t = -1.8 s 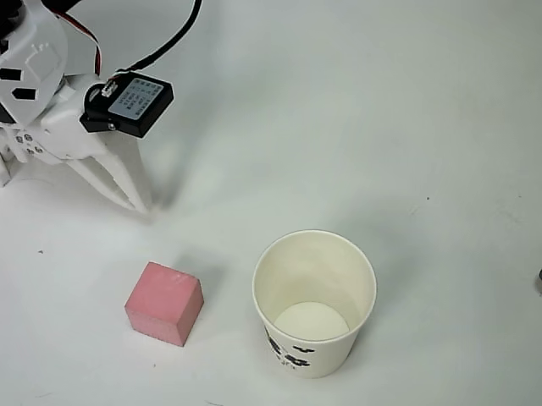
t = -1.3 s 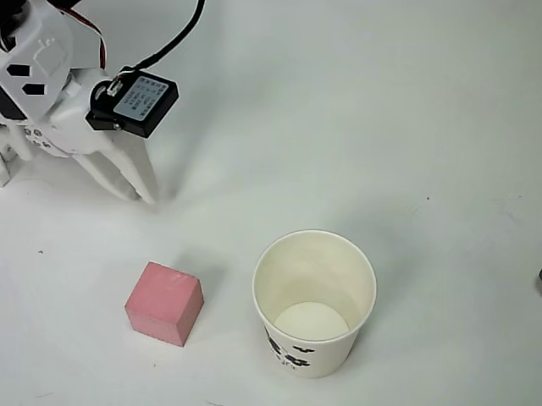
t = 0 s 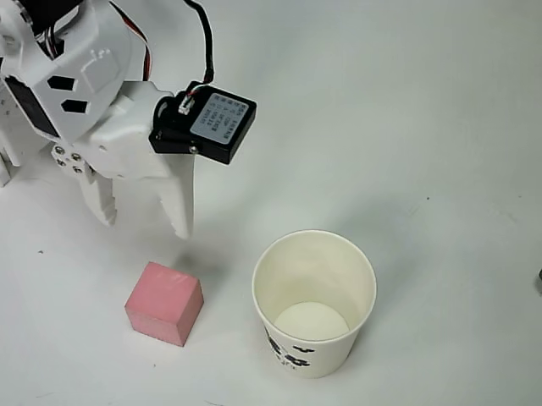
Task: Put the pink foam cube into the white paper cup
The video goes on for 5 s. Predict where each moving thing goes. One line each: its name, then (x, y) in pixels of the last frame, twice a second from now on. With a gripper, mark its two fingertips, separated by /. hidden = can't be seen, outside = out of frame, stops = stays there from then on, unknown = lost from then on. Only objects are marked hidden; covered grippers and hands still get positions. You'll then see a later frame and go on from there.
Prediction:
pink foam cube: (164, 304) (164, 304) (164, 304) (164, 304) (168, 306) (176, 302) (184, 291) (192, 280) (197, 255) (219, 239) (258, 251)
gripper: (185, 234)/(128, 220) (208, 274)/(146, 258) (215, 294)/(152, 276) (205, 309)/(143, 288) (201, 312)/(159, 296) (201, 312)/(166, 299) (195, 301)/(160, 288) (214, 290)/(177, 278) (233, 253)/(193, 244) (244, 233)/(202, 227) (304, 240)/(259, 236)

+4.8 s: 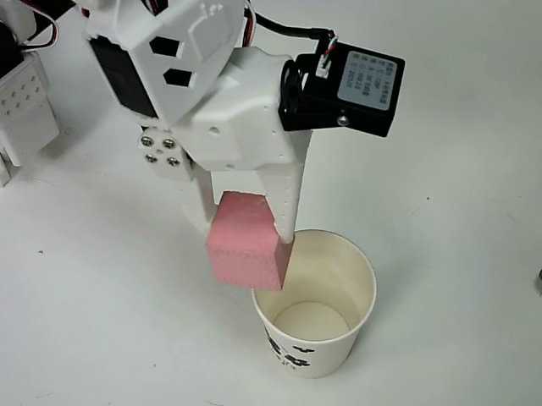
pink foam cube: (250, 241) (271, 266) (292, 291) (308, 310) stops
gripper: (283, 238)/(239, 233) (340, 229)/(294, 228) (345, 234)/(296, 232) (337, 243)/(247, 240) (303, 224)/(249, 214) (214, 144)/(214, 144) (253, 132)/(253, 132) (209, 142)/(209, 142) (189, 134)/(189, 134) (188, 174)/(188, 174) (193, 206)/(193, 206)

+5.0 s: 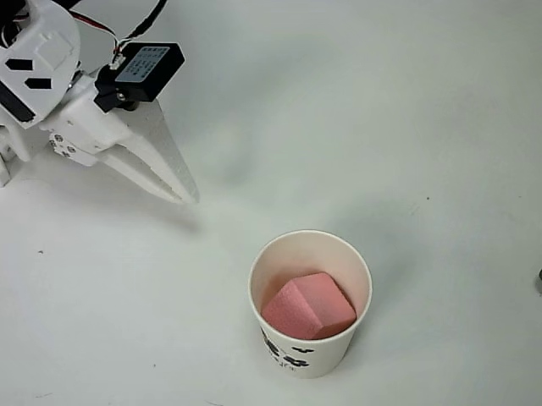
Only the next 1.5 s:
gripper: (193, 206)/(193, 206) (146, 205)/(146, 205) (154, 185)/(154, 185) (155, 185)/(155, 185)

